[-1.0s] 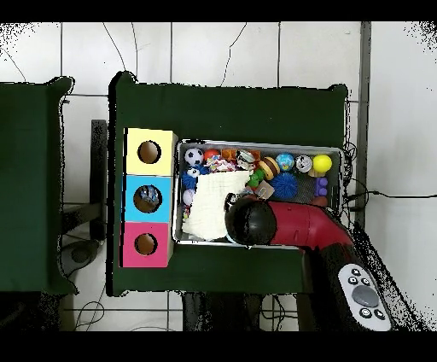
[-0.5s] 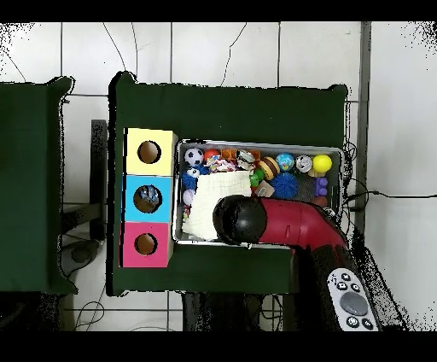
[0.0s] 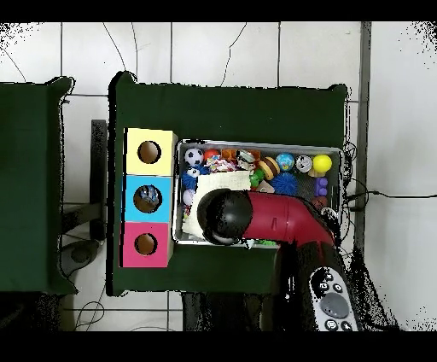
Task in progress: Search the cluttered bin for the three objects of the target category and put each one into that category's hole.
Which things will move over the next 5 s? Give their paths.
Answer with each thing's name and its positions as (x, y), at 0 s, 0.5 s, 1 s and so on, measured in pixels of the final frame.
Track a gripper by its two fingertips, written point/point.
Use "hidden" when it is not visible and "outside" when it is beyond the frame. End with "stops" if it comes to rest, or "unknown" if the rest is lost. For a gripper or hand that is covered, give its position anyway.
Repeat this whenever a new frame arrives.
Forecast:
robot gripper: (218, 202)/(218, 213) (195, 199)/(195, 210) (163, 196)/(163, 207) (148, 194)/(148, 205) (138, 194)/(138, 205) (134, 193)/(134, 204) (135, 192)/(135, 203) (139, 193)/(139, 204) (140, 191)/(140, 206) (139, 188)/(139, 207) (134, 187)/(134, 207)

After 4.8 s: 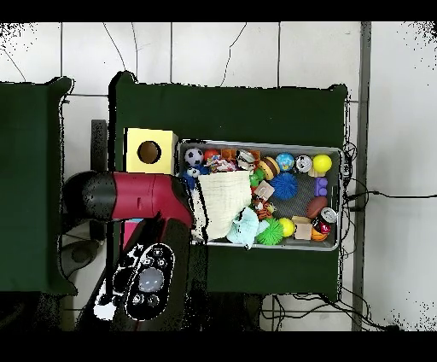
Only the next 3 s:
robot gripper: (139, 188)/(139, 207) (127, 187)/(127, 206) (132, 183)/(132, 202) (189, 185)/(189, 204) (238, 193)/(238, 212) (251, 201)/(251, 220) (247, 209)/(247, 228)

